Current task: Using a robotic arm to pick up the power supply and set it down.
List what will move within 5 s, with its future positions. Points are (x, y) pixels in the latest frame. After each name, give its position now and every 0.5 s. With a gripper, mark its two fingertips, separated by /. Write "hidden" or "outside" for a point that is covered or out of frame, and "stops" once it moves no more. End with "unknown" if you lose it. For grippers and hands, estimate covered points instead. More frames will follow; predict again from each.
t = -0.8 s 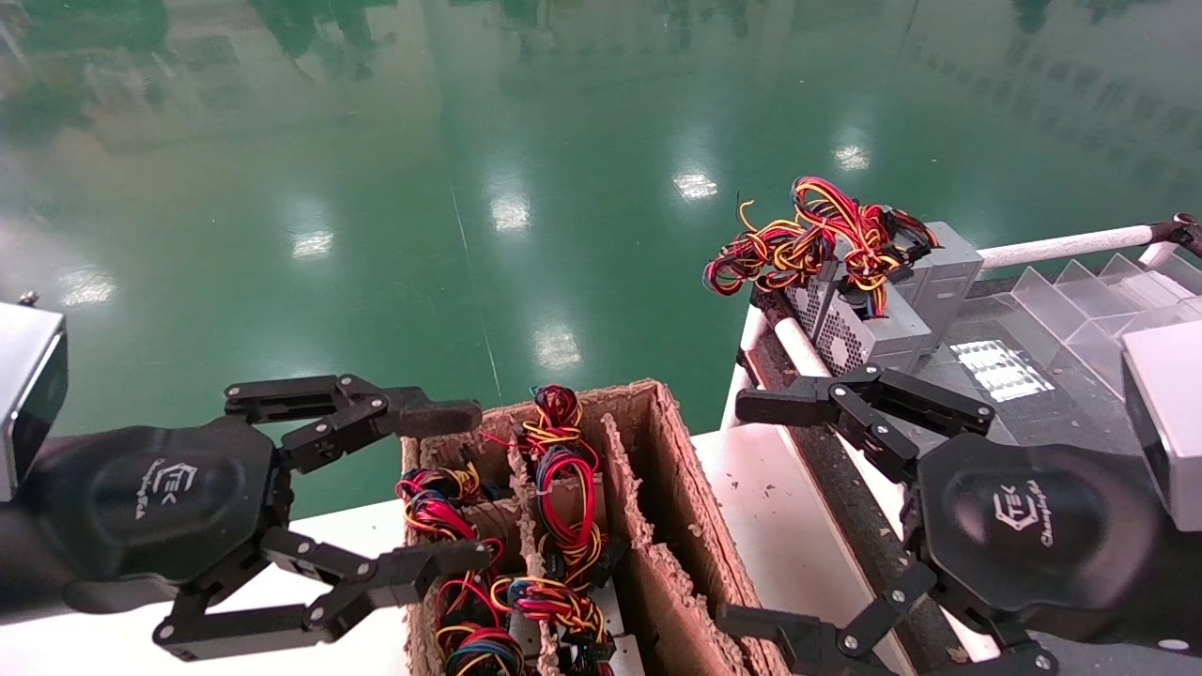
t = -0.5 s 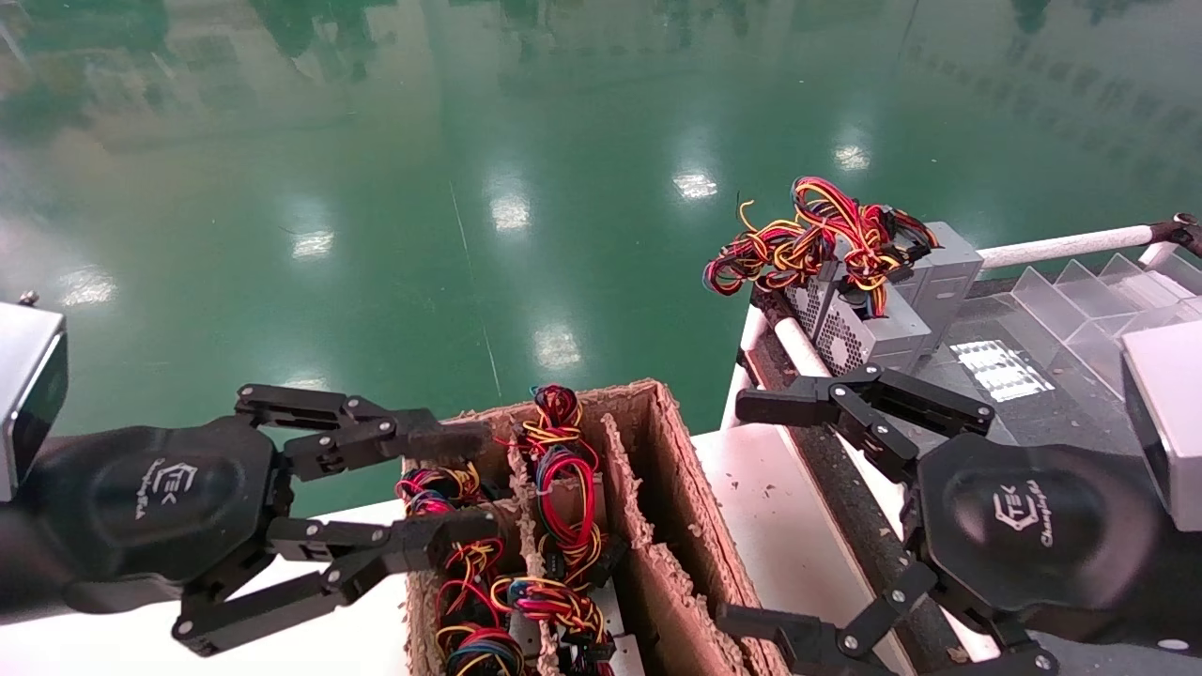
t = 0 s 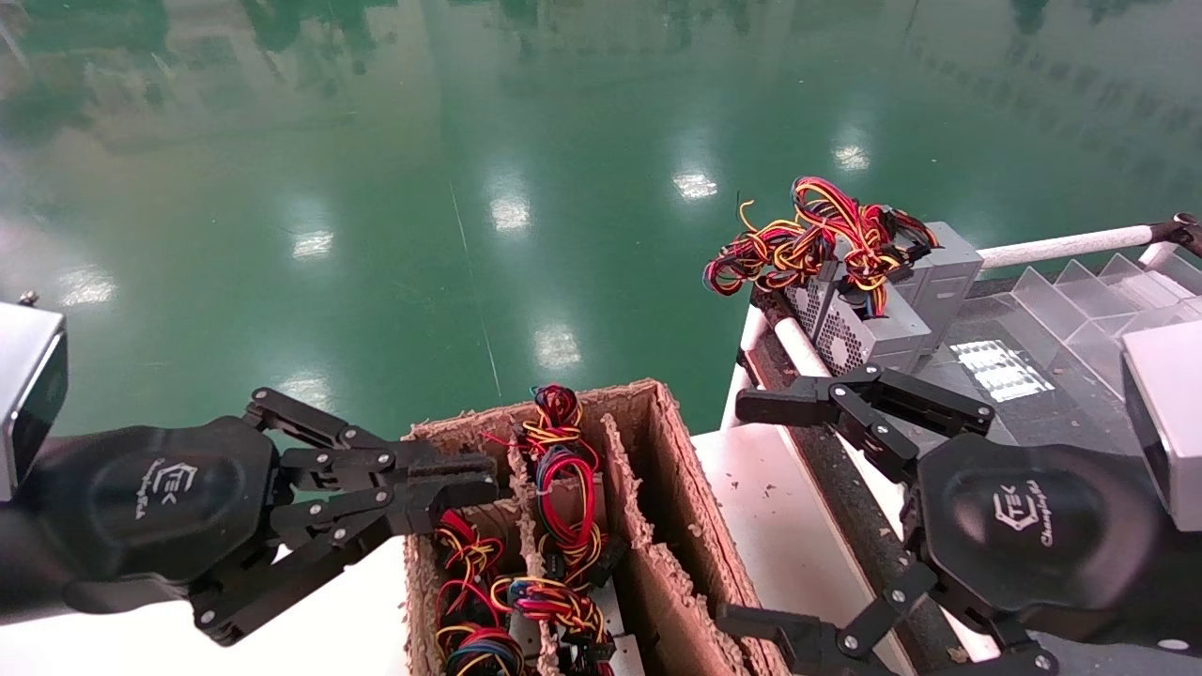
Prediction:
gray power supply with colored cables: (569, 635) (569, 635) (569, 635) (569, 635) (570, 633) (572, 630) (574, 627) (604, 591) (653, 490) (803, 338) (898, 306)
robot's left gripper: (403, 479)/(404, 453) (404, 471)/(404, 460) (401, 488)/(403, 445) (383, 530)/(391, 411) (363, 559)/(376, 393) stops
robot's right gripper: (717, 585)/(731, 424) (716, 576)/(733, 425) (651, 599)/(677, 484) (542, 627)/(577, 530) (518, 633)/(552, 548) (519, 616)/(541, 566) (528, 581)/(536, 564) (565, 486)/(570, 477) (653, 320)/(658, 313) (847, 131)/(853, 125) (997, 80)/(1004, 75)

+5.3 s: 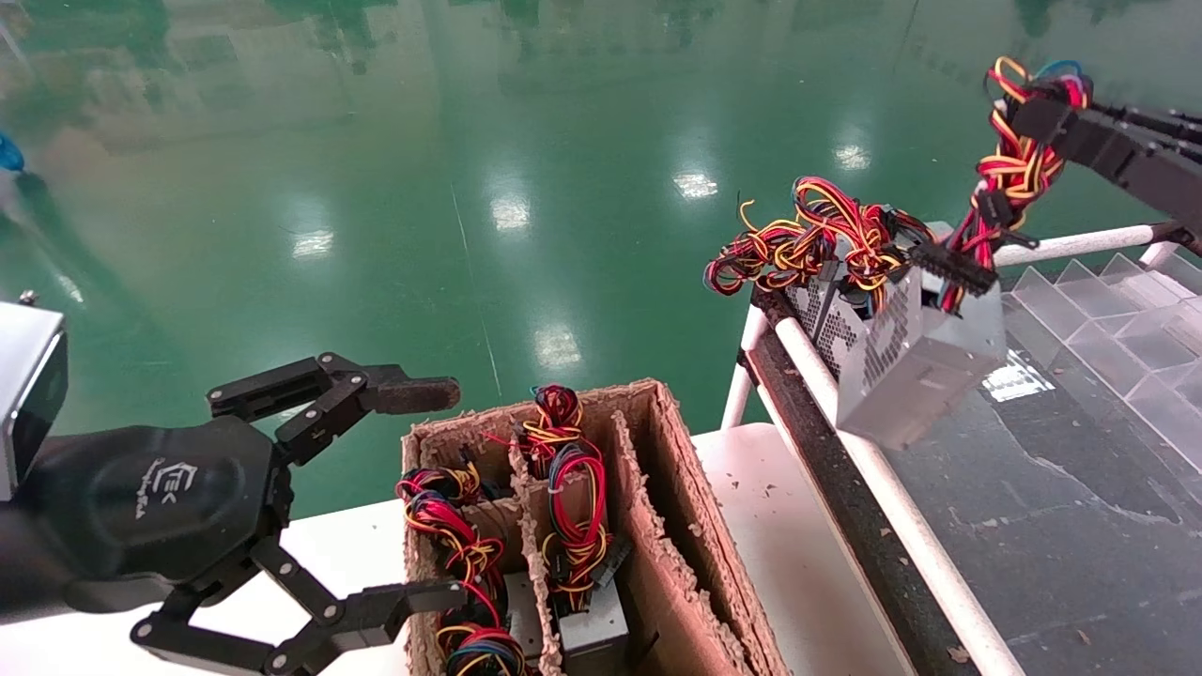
gray power supply with colored cables: (943, 306) (959, 321) (976, 336) (969, 340) (943, 321) (932, 319) stops
robot's right gripper: (1024, 122)/(1029, 118) (1071, 168)/(1077, 163) (1070, 183)/(1076, 179) (1020, 184)/(1027, 181) (964, 176)/(970, 173) (938, 186)/(947, 182) (934, 192)/(956, 181) (942, 177)/(988, 154) (914, 193)/(969, 152) (862, 242)/(911, 181) (795, 346)/(832, 256)

